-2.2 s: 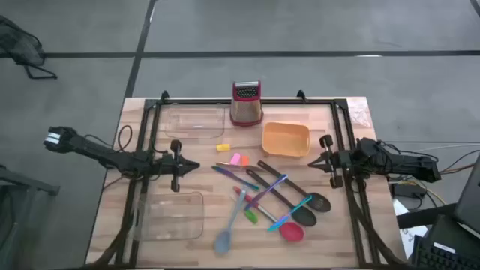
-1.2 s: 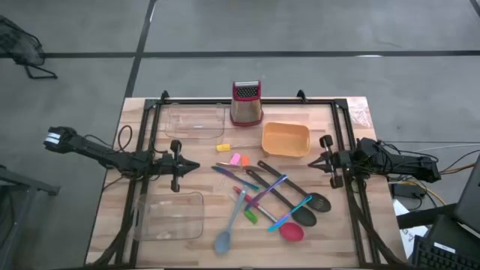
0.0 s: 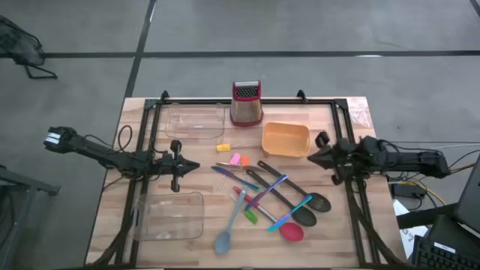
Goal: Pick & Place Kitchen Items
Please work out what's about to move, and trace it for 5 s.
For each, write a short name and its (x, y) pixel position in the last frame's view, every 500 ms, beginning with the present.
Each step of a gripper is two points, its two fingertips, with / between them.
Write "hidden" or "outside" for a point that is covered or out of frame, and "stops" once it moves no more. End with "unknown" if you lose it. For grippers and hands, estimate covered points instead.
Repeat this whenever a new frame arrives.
purple iridescent knife: (266, 192) (266, 192) (266, 192) (266, 192) (265, 191) (265, 190) (263, 186) (264, 185) (269, 179) (274, 165) (278, 144)
robot's right gripper: (305, 158)/(305, 158) (276, 172)/(276, 170) (277, 183)/(275, 176) (280, 187)/(277, 179) (276, 188)/(274, 181) (275, 186)/(274, 183) (276, 185)/(275, 183) (278, 183)/(277, 181) (284, 179)/(284, 176) (284, 161)/(284, 158) (290, 143)/(292, 141)

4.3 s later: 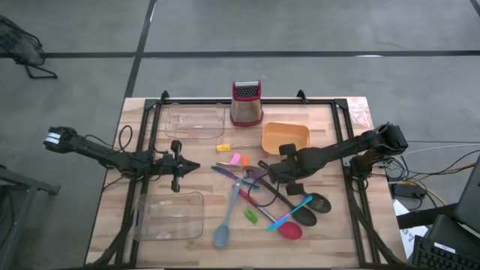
purple iridescent knife: (273, 173) (277, 152) (281, 131) (283, 132) (281, 137) stops
robot's right gripper: (284, 170)/(284, 168) (287, 147)/(288, 144) (292, 141)/(293, 139) (293, 141)/(295, 139) (292, 141)/(294, 140) (285, 149)/(287, 146) (280, 161)/(282, 156) (286, 160)/(287, 157) (280, 162)/(280, 162) (283, 191)/(283, 191) (294, 212)/(292, 205)

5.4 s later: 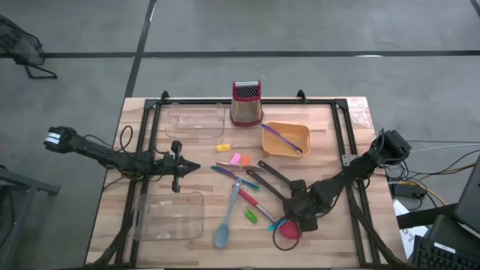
blue iridescent knife: (289, 214) (289, 213) (288, 209) (289, 201) (285, 173) (281, 145) (280, 137) stops
robot's right gripper: (296, 214)/(293, 204) (297, 212)/(295, 205) (296, 209)/(296, 207) (299, 206)/(299, 204) (292, 186)/(292, 184) (286, 149)/(287, 147) (284, 138)/(285, 136) (287, 139)/(288, 138) (287, 140)/(288, 139) (273, 141)/(274, 140) (245, 163)/(247, 156)

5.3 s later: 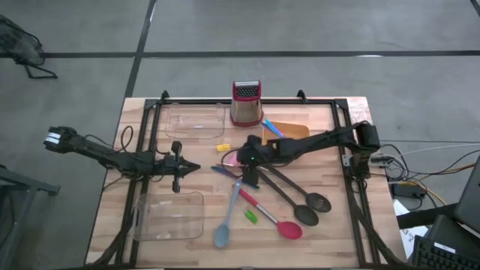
copper metal knife: (241, 167) (241, 167) (241, 167) (241, 167) (239, 168) (242, 162) (252, 149) (266, 141) (278, 136) stops
robot's right gripper: (238, 167)/(240, 157) (233, 171)/(234, 162) (235, 172)/(236, 164) (236, 170)/(237, 165) (236, 168)/(236, 166) (235, 163)/(235, 161) (247, 148)/(248, 146) (265, 137)/(265, 136) (275, 132)/(276, 131) (274, 134)/(276, 132) (265, 136)/(269, 130)

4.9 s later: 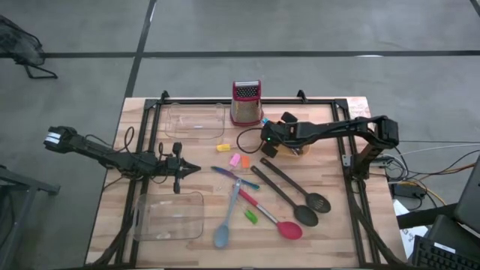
purple and teal iridescent knife: (235, 178) (235, 178) (235, 178) (235, 178) (235, 177) (236, 176) (238, 176) (239, 171) (241, 165) (250, 156) (263, 143)
robot's right gripper: (269, 134)/(272, 129) (244, 156)/(247, 148) (233, 175)/(235, 167) (232, 178)/(234, 169) (234, 180)/(235, 173) (236, 180)/(236, 176) (236, 177)/(236, 176) (235, 174)/(235, 173) (240, 166)/(241, 165) (248, 158)/(248, 157) (263, 143)/(263, 141)

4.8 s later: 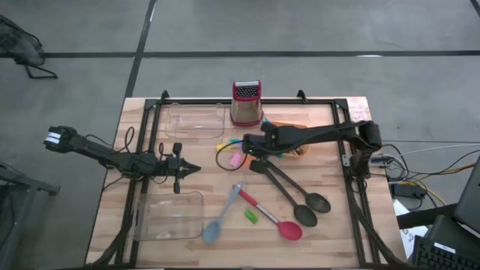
purple and teal iridescent knife: (257, 147) (273, 137) (279, 135) (280, 136) stops
robot's right gripper: (257, 149)/(257, 147) (271, 136)/(272, 135) (278, 136)/(279, 134) (278, 137)/(280, 135) (275, 136)/(277, 134) (265, 139)/(269, 133) (255, 148)/(258, 140) (254, 153)/(256, 146) (256, 154)/(258, 150) (264, 153)/(264, 153) (249, 164)/(249, 164)

